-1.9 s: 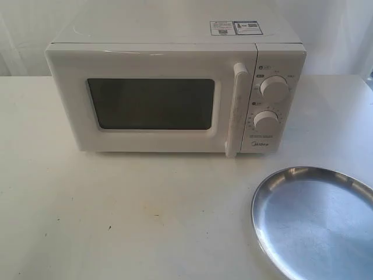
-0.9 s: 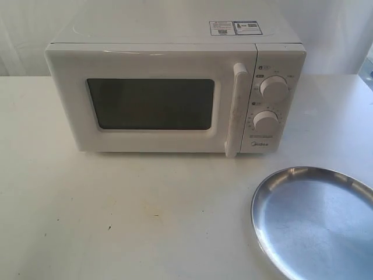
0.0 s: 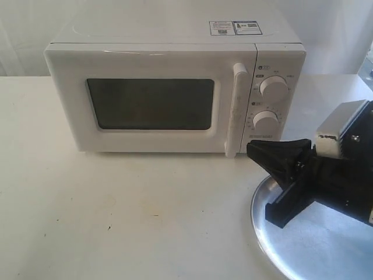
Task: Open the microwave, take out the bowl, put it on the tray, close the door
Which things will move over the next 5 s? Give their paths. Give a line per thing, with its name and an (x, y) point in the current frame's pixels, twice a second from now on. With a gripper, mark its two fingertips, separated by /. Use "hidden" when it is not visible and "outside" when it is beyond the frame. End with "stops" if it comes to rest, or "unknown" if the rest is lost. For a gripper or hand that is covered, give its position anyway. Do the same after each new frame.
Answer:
robot's right gripper: (250, 145)/(250, 145) (251, 143)/(251, 143) (252, 128)/(276, 112) (229, 119)/(248, 105) (244, 120)/(258, 107) (237, 121)/(249, 108) (229, 111)/(242, 99) (226, 111)/(232, 105) (226, 117)/(231, 112) (216, 158)/(216, 157) (240, 118)/(241, 118)

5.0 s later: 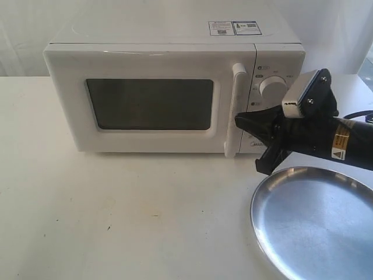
white microwave door: (152, 100) (152, 100) (152, 100) (152, 100) (149, 111) (147, 123) (137, 134) (127, 143) (102, 157) (63, 166) (37, 165)
robot's right gripper: (239, 119)/(239, 118) (239, 121)/(255, 106) (225, 112)/(239, 99) (224, 112)/(229, 106) (210, 147)/(212, 140) (220, 154)/(223, 146) (227, 153)/(228, 151) (251, 81)/(251, 81) (168, 167)/(168, 167) (149, 163)/(149, 163) (151, 125)/(151, 124)

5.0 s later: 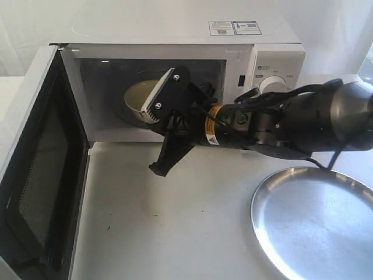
white microwave door: (37, 165) (38, 165) (38, 165) (38, 165) (38, 165) (38, 165) (38, 165) (38, 165) (38, 165) (68, 157) (109, 132)
cream bowl: (153, 101) hidden (159, 93) hidden (325, 217) (326, 220) (327, 223) (327, 223) hidden hidden hidden
robot's right gripper: (151, 125)/(151, 124) (138, 123)/(151, 99) (144, 122)/(149, 112) (180, 153)/(181, 152) (297, 236)/(299, 235) (305, 225)/(307, 224) (285, 231)/(309, 216) (140, 106)/(140, 105) outside (158, 79)/(158, 79) (221, 48)/(221, 48)

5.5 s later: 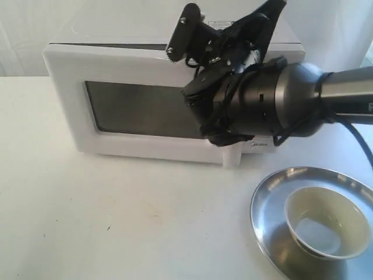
robot's right gripper: (249, 32)/(249, 32) (219, 36)/(219, 36) (2, 180)/(2, 180) (230, 161)/(230, 161) (235, 169)/(235, 169) (261, 147)/(261, 147) (363, 115)/(363, 115) outside outside outside outside

